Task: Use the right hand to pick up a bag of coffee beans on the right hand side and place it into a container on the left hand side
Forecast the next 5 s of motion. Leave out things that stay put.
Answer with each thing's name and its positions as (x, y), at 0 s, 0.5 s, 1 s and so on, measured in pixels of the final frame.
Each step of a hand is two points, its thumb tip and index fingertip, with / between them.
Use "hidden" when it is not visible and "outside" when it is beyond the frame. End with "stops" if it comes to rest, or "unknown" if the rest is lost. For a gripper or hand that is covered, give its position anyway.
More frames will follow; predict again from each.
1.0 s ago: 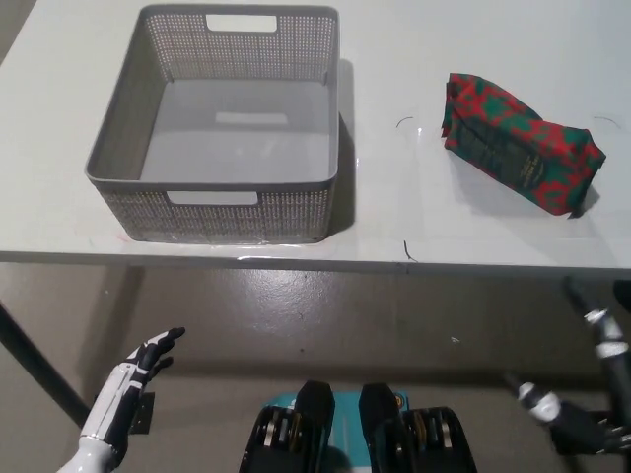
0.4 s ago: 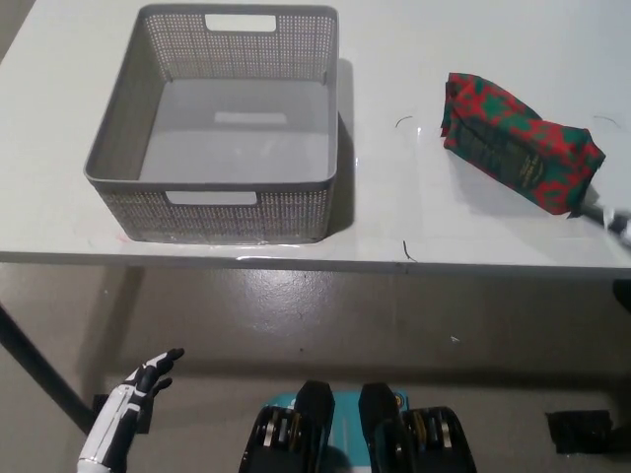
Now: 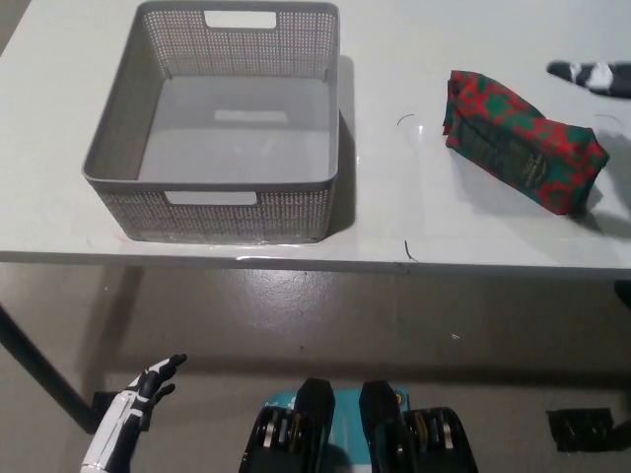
red and green coffee bean bag: (525, 142) (525, 142) (525, 142) (525, 142) (525, 142) (525, 142) (525, 142) (525, 142) (523, 138) (523, 126) (532, 94)
left hand: (174, 387)/(185, 357) (174, 397)/(185, 368) (175, 403)/(186, 373) (175, 404)/(186, 375) (176, 406)/(186, 377) (178, 407)/(188, 377) (180, 406)/(191, 377) (183, 397)/(194, 369) (185, 392)/(196, 365) stops
right hand: (548, 68)/(621, 0) (530, 37)/(577, 0) (484, 50)/(502, 0) (479, 93)/(495, 44) (497, 113)/(515, 62) (513, 115)/(534, 64) (522, 164)/(543, 101) (522, 196)/(545, 129) (518, 182)/(538, 118) (519, 158)/(547, 104) (545, 104)/(568, 50)

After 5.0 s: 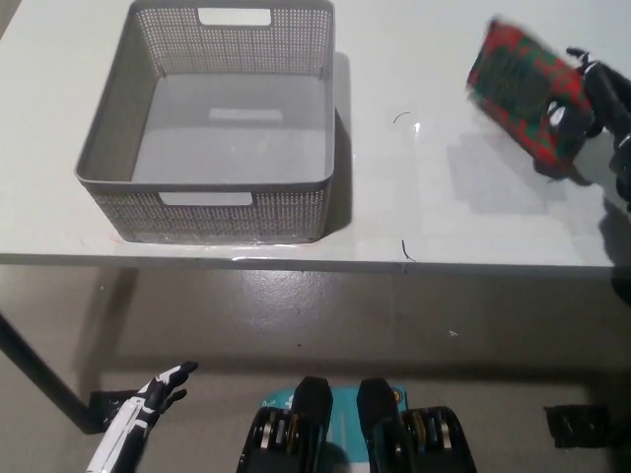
red and green coffee bean bag: (532, 94) (485, 4) (416, 1) (312, 4) (253, 39) (269, 122) stops
left hand: (185, 392)/(196, 365) (185, 393)/(196, 365) (186, 395)/(197, 366) (197, 396)/(209, 368) (209, 398)/(221, 371) (215, 398)/(226, 369) (218, 399)/(228, 368) (219, 399)/(229, 368) (214, 394)/(226, 367) (206, 386)/(217, 359) (199, 378)/(210, 350)
right hand: (545, 104)/(568, 50) (515, 0)/(534, 0) (441, 0)/(463, 0) (322, 2)/(342, 0) (251, 20)/(275, 0) (281, 44)/(321, 0) (373, 13)/(423, 0) (415, 115)/(466, 54) (433, 342)/(478, 239) (449, 423)/(499, 338) (467, 396)/(521, 318)

